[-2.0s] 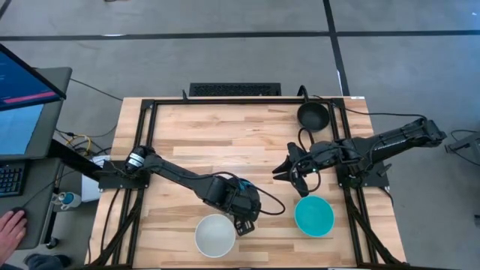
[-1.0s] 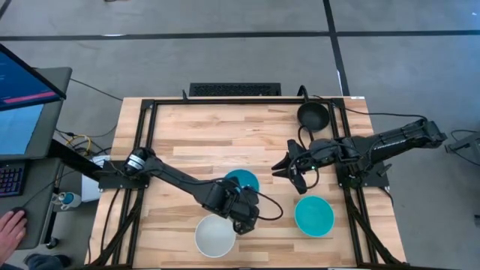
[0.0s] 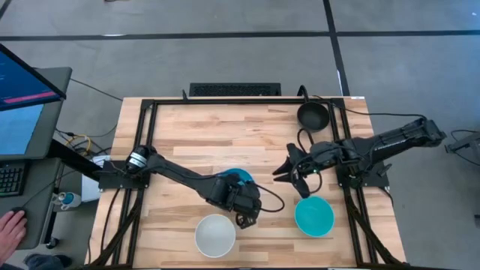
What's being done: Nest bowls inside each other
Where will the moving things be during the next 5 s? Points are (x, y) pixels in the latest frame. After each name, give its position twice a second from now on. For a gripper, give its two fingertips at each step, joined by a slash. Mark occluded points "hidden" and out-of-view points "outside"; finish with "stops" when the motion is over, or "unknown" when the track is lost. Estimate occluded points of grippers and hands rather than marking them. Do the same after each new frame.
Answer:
robot's left gripper: (246, 198)/(249, 204) (260, 183)/(262, 189) (280, 153)/(282, 159) (282, 120)/(283, 126) (283, 117)/(284, 123) (286, 117)/(285, 124) (286, 122)/(285, 129) (286, 110)/(285, 117) (285, 108)/(284, 114) (284, 109)/(284, 115) (280, 112)/(280, 119)
robot's right gripper: (274, 180)/(273, 174) (284, 172)/(283, 165) (299, 152)/(301, 147) (311, 129)/(315, 126) (316, 130)/(321, 127) (319, 129)/(323, 126) (317, 125)/(322, 122) (316, 124)/(320, 119) (314, 125)/(316, 120) (307, 115)/(312, 106) (301, 121)/(306, 111)

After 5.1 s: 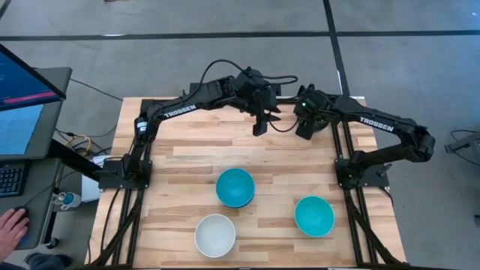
black bowl: (313, 116) (313, 116) (313, 116) (313, 116) (313, 116) (313, 116) (312, 116) (311, 120) (309, 133) (304, 143) (287, 148)
robot's left gripper: (280, 113)/(280, 119) (279, 116)/(278, 122) (278, 116)/(278, 122) (278, 116)/(278, 122) (278, 116)/(278, 122) (278, 116)/(278, 122) (278, 116)/(278, 122) (276, 117)/(276, 123) (271, 112)/(270, 119) (257, 119)/(256, 126) (240, 128)/(239, 130)
robot's right gripper: (301, 121)/(306, 111) (301, 122)/(307, 112) (312, 132)/(318, 122) (311, 131)/(316, 122) (311, 137)/(317, 129) (307, 136)/(312, 127) (311, 138)/(313, 134) (311, 132)/(311, 131) (313, 146)/(313, 145) (298, 164)/(298, 162) (289, 171)/(290, 169)

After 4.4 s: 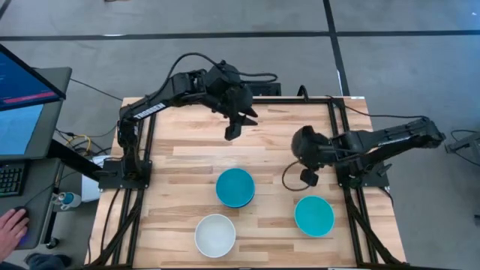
blue bowl: (235, 187) (235, 187) (235, 187) (235, 187) (235, 187) (235, 187) (237, 181) (232, 177) stops
black bowl: (307, 143) (290, 147) (273, 152) (260, 160) (252, 171) (244, 182) (242, 181) (233, 178) stops
robot's left gripper: (257, 117)/(256, 124) (247, 128)/(247, 131) (219, 129)/(219, 130) (212, 138)/(212, 139) (203, 134)/(203, 135) stops
robot's right gripper: (300, 162)/(301, 161) (292, 170)/(292, 169) (276, 171)/(276, 170) (252, 180)/(252, 178) (250, 190)/(250, 188) (250, 201)/(250, 200) (255, 195)/(253, 192) (246, 194)/(241, 182) (245, 193)/(242, 185) (239, 195)/(237, 188) (239, 195)/(236, 188)

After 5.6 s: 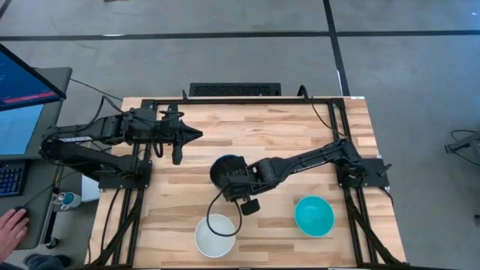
robot's left gripper: (203, 133)/(203, 134) (203, 133)/(203, 134) (203, 133)/(203, 134) (202, 144)/(202, 145) (204, 189)/(204, 190) (208, 204)/(209, 208) (207, 200)/(209, 205) (206, 208)/(208, 212) (204, 210)/(206, 215) stops
robot's right gripper: (234, 188)/(233, 185) (238, 188)/(238, 187) (235, 186)/(234, 183) (246, 172)/(246, 168) (258, 153)/(259, 148) (266, 148)/(266, 144) (287, 158)/(287, 153) (266, 200)/(265, 196) (268, 201)/(267, 198) (265, 202)/(264, 199) (263, 200)/(263, 197)

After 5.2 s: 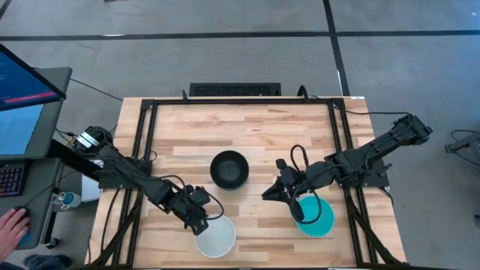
white bowl: (215, 235) (215, 235) (215, 234) (218, 227) (222, 202) (227, 177) (232, 174) (237, 170) stops
robot's left gripper: (206, 212)/(208, 216) (209, 214)/(211, 218) (208, 213)/(209, 216) (215, 215)/(215, 215) (220, 194)/(220, 194) (219, 159)/(219, 159) (221, 148)/(221, 148) (229, 154)/(229, 155) (233, 148)/(235, 152) (246, 142)/(248, 147) (247, 154)/(248, 160)
robot's right gripper: (263, 199)/(262, 195) (262, 197)/(261, 194) (262, 197)/(261, 193) (262, 197)/(261, 193) (262, 197)/(262, 194) (268, 190)/(268, 186) (277, 178)/(278, 175) (277, 178)/(277, 175) (277, 179)/(278, 176) (290, 197)/(290, 195) (308, 201)/(308, 199)

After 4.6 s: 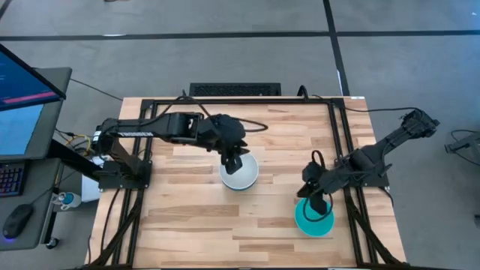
turquoise bowl: (314, 216) (314, 216) (314, 216) (314, 216) (314, 216) (314, 216) (314, 216) (314, 215) (308, 214) (283, 185) (256, 165)
robot's left gripper: (247, 145)/(248, 150) (248, 155)/(249, 160) (252, 155)/(253, 161) (251, 156)/(252, 162) (251, 155)/(252, 161) (251, 155)/(252, 161) (251, 155)/(252, 161) (251, 153)/(252, 159) (249, 151)/(250, 157) (230, 136)/(232, 143) (214, 121)/(216, 127)
robot's right gripper: (297, 197)/(296, 194) (310, 204)/(310, 201) (307, 203)/(307, 200) (311, 207)/(311, 205) (313, 204)/(312, 200) (308, 200)/(308, 190) (311, 199)/(310, 189) (309, 199)/(309, 192) (305, 200)/(305, 199) (288, 176)/(288, 176) (263, 143)/(263, 143)

